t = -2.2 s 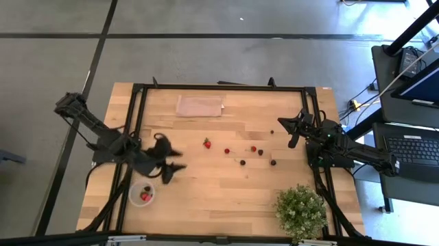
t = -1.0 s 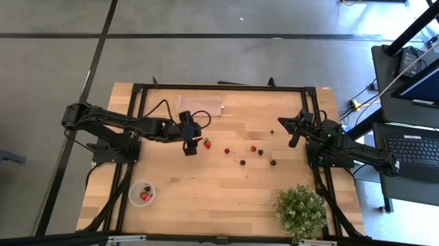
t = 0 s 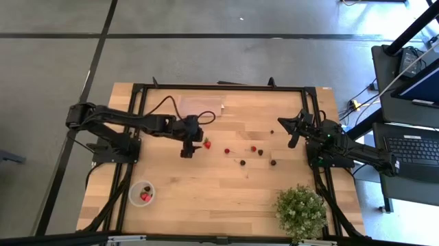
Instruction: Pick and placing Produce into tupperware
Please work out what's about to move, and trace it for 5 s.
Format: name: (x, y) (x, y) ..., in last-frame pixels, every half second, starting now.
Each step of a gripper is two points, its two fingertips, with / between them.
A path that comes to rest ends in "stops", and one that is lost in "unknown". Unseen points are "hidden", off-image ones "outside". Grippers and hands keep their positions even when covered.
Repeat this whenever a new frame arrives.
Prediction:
robot's left gripper: (203, 133)/(201, 146) (215, 136)/(211, 149) (211, 136)/(204, 148) (212, 139)/(205, 150) (211, 139)/(204, 150) (209, 141)/(203, 152) (210, 141)/(204, 152) (209, 142)/(204, 153) (209, 144)/(205, 152) stops

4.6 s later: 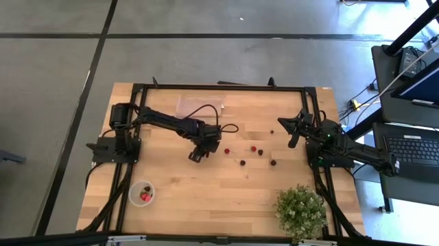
robot's left gripper: (210, 145)/(206, 152) (209, 147)/(207, 151) (197, 142)/(195, 148) (167, 151)/(166, 157) (148, 166)/(149, 172) (144, 186)/(145, 192) (142, 185)/(144, 192) (158, 168)/(159, 174) (190, 142)/(190, 149) (219, 134)/(218, 143) (232, 140)/(231, 149)

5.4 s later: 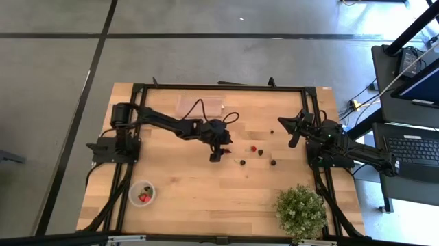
robot's left gripper: (233, 143)/(231, 152) (230, 148)/(229, 156) (227, 150)/(226, 156) (229, 151)/(229, 154) (221, 145)/(221, 147) (182, 142)/(182, 144) (142, 169)/(142, 171) (136, 180)/(138, 182) (142, 190)/(144, 193) stops

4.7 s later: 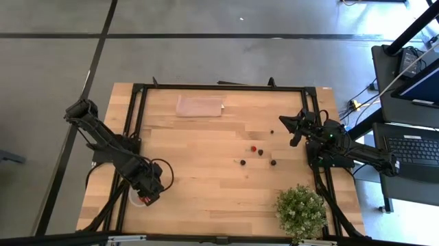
robot's left gripper: (142, 188)/(145, 192) (142, 186)/(146, 194) (177, 150)/(180, 158) (217, 142)/(216, 151) (235, 142)/(233, 150) (244, 150)/(242, 159) (244, 148)/(243, 157) (244, 149)/(243, 160) (246, 155)/(244, 165) (245, 157)/(244, 166) (248, 157)/(247, 167)

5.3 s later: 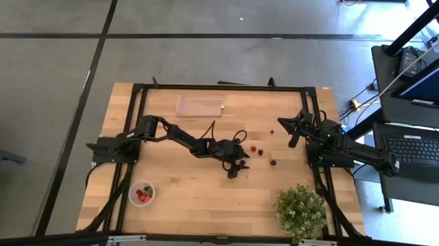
dark cherry: (243, 163) (243, 162) (243, 161) (243, 161) (241, 161) hidden hidden hidden hidden hidden (143, 191)
robot's left gripper: (250, 158)/(249, 167) (248, 158)/(248, 167) (247, 160)/(247, 165) (247, 160)/(247, 165) (242, 160)/(242, 164) (211, 148)/(211, 151) (165, 153)/(167, 157) (139, 178)/(142, 181) (140, 184)/(144, 188) (141, 184)/(145, 189) (167, 161)/(169, 164)

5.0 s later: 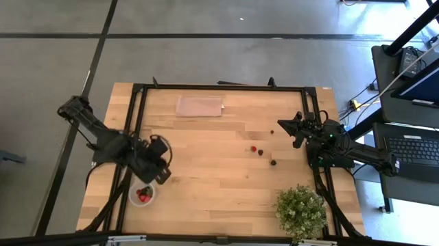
robot's left gripper: (167, 161)/(169, 164) (180, 132)/(181, 134) (174, 121)/(174, 123) (174, 127)/(174, 127) (176, 122)/(176, 123) (176, 122)/(177, 124) (173, 118)/(175, 121) (171, 114)/(173, 118) stops
robot's right gripper: (278, 121)/(278, 121) (280, 119)/(280, 119) (284, 116)/(284, 116) (283, 117)/(283, 117) (281, 118)/(281, 118) (281, 118)/(281, 118) (281, 120)/(282, 115) (281, 121)/(282, 113) (277, 125)/(280, 114) (271, 129)/(275, 121) (272, 126)/(279, 121)

